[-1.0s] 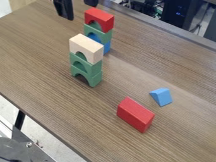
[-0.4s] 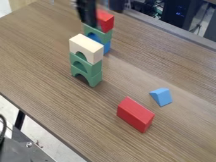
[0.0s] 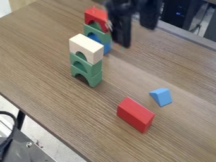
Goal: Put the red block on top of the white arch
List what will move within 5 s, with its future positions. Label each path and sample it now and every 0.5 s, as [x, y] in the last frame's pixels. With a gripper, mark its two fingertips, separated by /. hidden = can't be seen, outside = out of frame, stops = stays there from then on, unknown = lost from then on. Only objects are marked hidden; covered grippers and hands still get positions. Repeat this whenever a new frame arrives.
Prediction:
red rectangular block: [136, 114] [136, 114] [136, 114] [136, 114] [136, 114] [138, 112] [148, 98] [158, 84] [156, 57] [141, 32] [119, 22]
black robot gripper: [124, 46]/[149, 28] [139, 94]/[158, 70] [141, 113]/[157, 87] [139, 118]/[155, 94] [137, 122]/[154, 100] [137, 123]/[154, 103] [146, 106]/[163, 90] [155, 90]/[172, 78] [154, 61]/[171, 48] [138, 36]/[155, 22] [117, 24]/[134, 12]

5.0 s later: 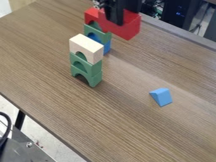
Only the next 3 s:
red rectangular block: [119, 22] [106, 17] [98, 21] [90, 25] [89, 28] [88, 31] [88, 32]
black robot gripper: [117, 24]/[134, 12] [104, 19]/[121, 8] [96, 24]/[112, 13] [87, 28]/[104, 18] [86, 31]/[101, 21] [85, 33]/[101, 23] [85, 34]/[101, 25]

